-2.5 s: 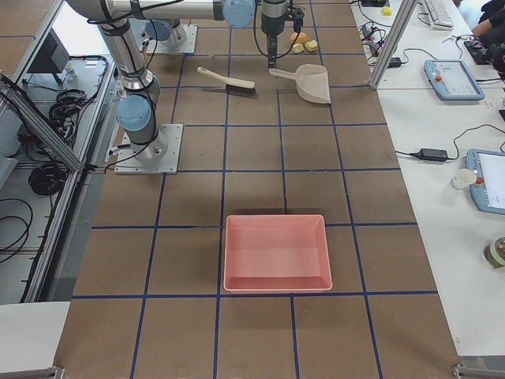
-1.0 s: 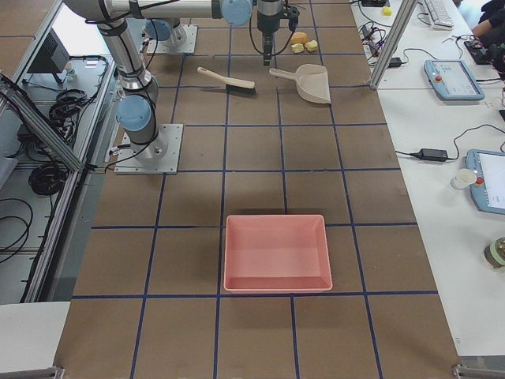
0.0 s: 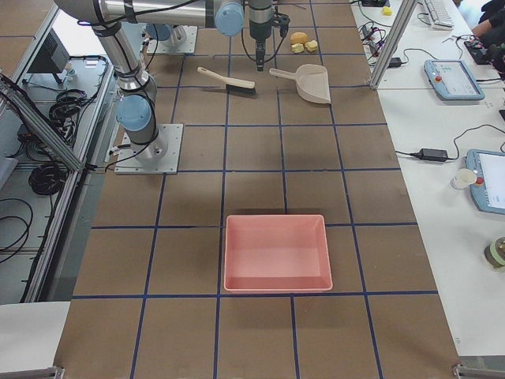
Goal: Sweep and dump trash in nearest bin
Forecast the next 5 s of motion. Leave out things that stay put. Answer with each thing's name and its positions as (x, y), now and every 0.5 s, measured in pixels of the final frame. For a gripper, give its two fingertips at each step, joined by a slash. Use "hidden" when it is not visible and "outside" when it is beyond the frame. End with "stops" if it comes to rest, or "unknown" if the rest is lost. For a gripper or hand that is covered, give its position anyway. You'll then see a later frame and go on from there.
beige dustpan: (309, 82) (309, 82) (309, 82) (309, 82) (309, 82) (309, 82) (311, 79) (314, 74) (316, 69) (313, 48) (309, 29)
robot's left gripper: outside outside/(268, 7) (274, 11)/(274, 21) (281, 40)/(281, 50) (279, 60)/(280, 70) (277, 68)/(278, 79) (279, 73)/(279, 81) (280, 75)/(280, 79) (286, 61)/(286, 65) (286, 33)/(284, 37) (282, 9)/(279, 11)
robot's right gripper: (261, 55)/(260, 70) (271, 61)/(271, 77) (274, 60)/(275, 76) (275, 60)/(275, 76) (276, 63)/(276, 80) stops

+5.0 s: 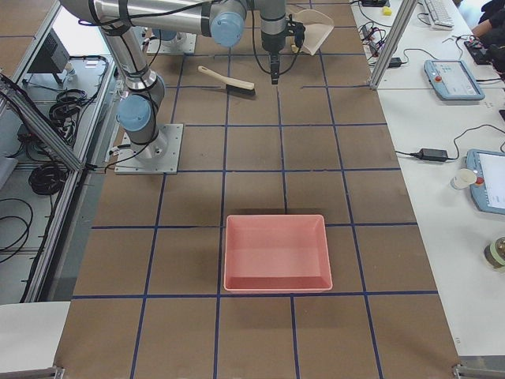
beige dustpan: (309, 30) (304, 12) (301, 12) (298, 13) (297, 17) (296, 21) stops
robot's left gripper: (282, 11)/(279, 13) outside outside outside outside (290, 0)/(285, 0) (289, 4)/(284, 4) stops
robot's right gripper: (274, 67)/(275, 83) (274, 66)/(275, 83) (269, 54)/(267, 70) (253, 50)/(249, 64) (241, 55)/(232, 67) (228, 65)/(218, 77) (221, 68)/(210, 78) (216, 68)/(205, 78) (215, 69)/(204, 78) (214, 72)/(204, 81) (214, 73)/(204, 81)

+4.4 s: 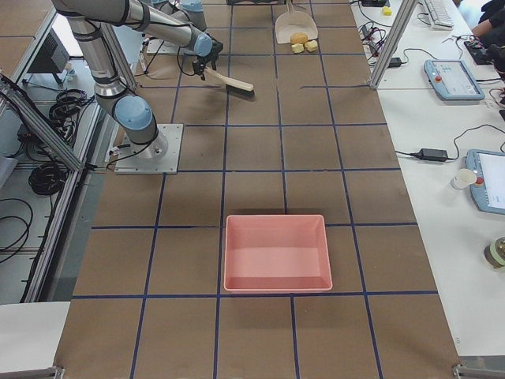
beige hand brush with black bristles: (230, 81) (230, 81) (230, 81) (230, 81) (232, 80) (234, 79) (241, 72) (255, 59) (269, 45) (283, 43) (294, 45)
robot's right gripper: (214, 71)/(204, 80) (214, 73)/(204, 81) (214, 72)/(206, 80) (216, 72)/(209, 78) (215, 73)/(211, 77) (215, 74)/(213, 77) (222, 61)/(219, 64) (235, 50)/(234, 53) (251, 43)/(251, 46) (266, 40)/(267, 43) (278, 44)/(279, 47)

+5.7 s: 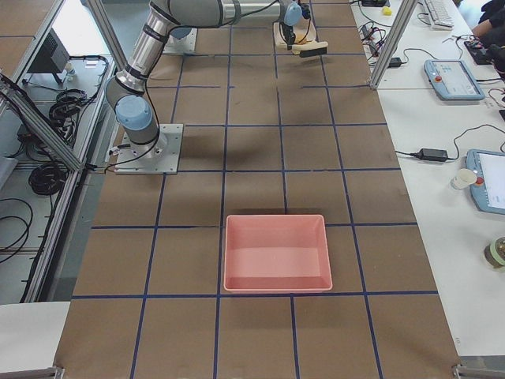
beige hand brush with black bristles: (307, 48) (301, 48) (296, 43) (291, 36) (285, 28) (293, 27) (292, 35) (273, 47) (255, 59) (250, 63) (245, 67)
beige dustpan: (294, 27) (294, 27) (294, 27) (294, 27) (294, 27) (294, 28) (294, 24) (295, 13) (295, 2) hidden hidden
orange bread-like lump: (298, 39) (298, 38) (297, 35) (296, 29) (294, 24) (294, 22) (294, 19) (292, 10) (290, 1) hidden hidden
small yellow chunk: (297, 49) hidden hidden hidden (282, 37) (282, 38) (283, 32) (284, 19) (286, 6) hidden hidden
small yellow chunk: (311, 46) hidden hidden hidden (294, 35) (295, 35) (295, 29) (296, 16) (296, 3) hidden hidden
robot's left gripper: (288, 7)/(283, 7) (288, 7)/(283, 7) (288, 6)/(283, 6) (288, 6)/(283, 6) (287, 7)/(282, 7) (287, 11)/(282, 11) (287, 12)/(282, 12) (285, 6)/(280, 6) outside outside outside
robot's right gripper: (288, 47)/(290, 50) (285, 47)/(286, 50) (277, 44)/(278, 46) (267, 36)/(268, 39) (264, 23)/(264, 26) (271, 22)/(272, 25) (283, 37)/(283, 40) (267, 44)/(267, 47) (235, 53)/(235, 57) (224, 62)/(224, 66) (222, 63)/(222, 67)

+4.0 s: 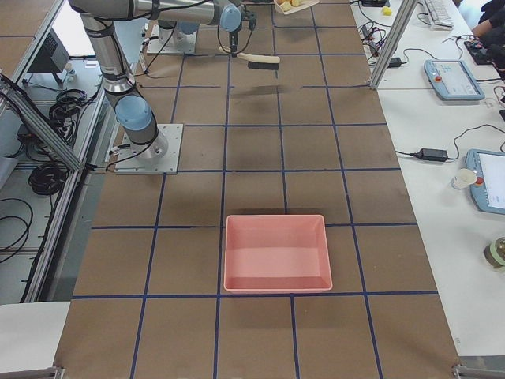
beige hand brush with black bristles: (255, 59) (250, 63) (245, 67) (241, 71) (238, 75) (237, 77) (237, 78) (236, 79) (236, 80) stops
robot's right gripper: (235, 53)/(235, 57) (224, 62)/(224, 66) (222, 63)/(222, 67) (221, 64)/(221, 68) (217, 69)/(217, 73) (217, 72)/(217, 76) (217, 73)/(217, 77) (216, 74)/(216, 77) (216, 74)/(216, 78) (218, 68)/(218, 79) (230, 60)/(230, 72)

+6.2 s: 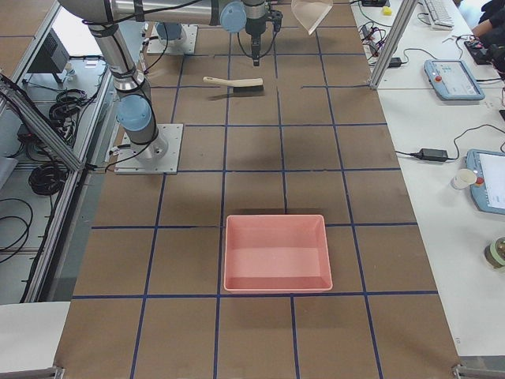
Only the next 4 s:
beige dustpan: (309, 11) (315, 34) (316, 51) (316, 68) (313, 75) (310, 82) stops
robot's left gripper: outside (289, 17)/(287, 20) (290, 38)/(289, 42) (288, 57)/(287, 61) (284, 69)/(284, 73) (280, 75)/(280, 79) (283, 66)/(282, 76) (287, 41)/(288, 51) (278, 6)/(279, 15)
robot's right gripper: (258, 52)/(257, 66) (271, 46)/(270, 61) (276, 49)/(275, 64) (275, 51)/(275, 66) (271, 51)/(271, 66) stops

